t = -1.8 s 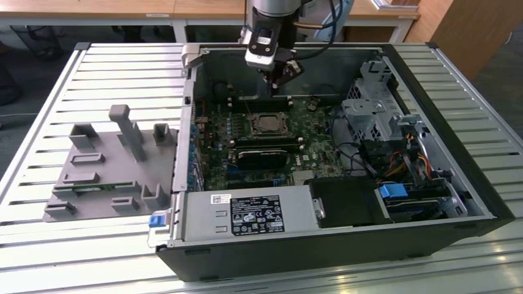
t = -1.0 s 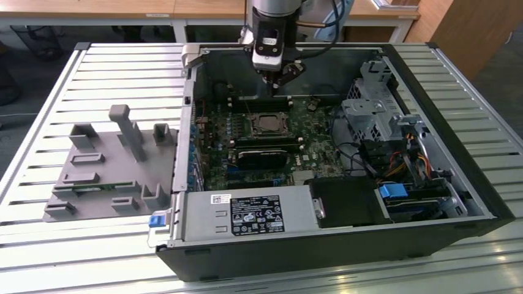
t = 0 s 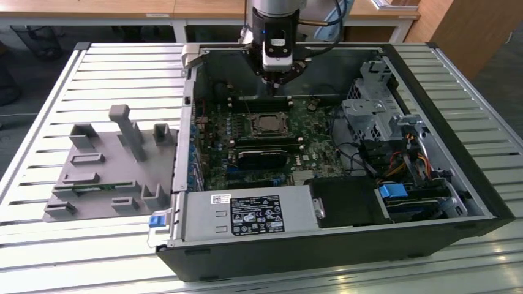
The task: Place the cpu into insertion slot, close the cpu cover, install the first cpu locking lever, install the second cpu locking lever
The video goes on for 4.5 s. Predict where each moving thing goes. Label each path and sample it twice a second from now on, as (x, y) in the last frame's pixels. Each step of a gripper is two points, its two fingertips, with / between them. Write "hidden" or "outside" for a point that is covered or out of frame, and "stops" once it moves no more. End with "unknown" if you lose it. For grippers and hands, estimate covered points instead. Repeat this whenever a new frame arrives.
gripper: (272, 96)/(272, 95) (272, 96)/(272, 96) (271, 96)/(271, 96) (271, 96)/(271, 96) (271, 96)/(270, 96) (270, 96)/(270, 96) (268, 96)/(268, 96) (263, 96)/(263, 96) (263, 97)/(262, 97) (259, 98)/(258, 98)

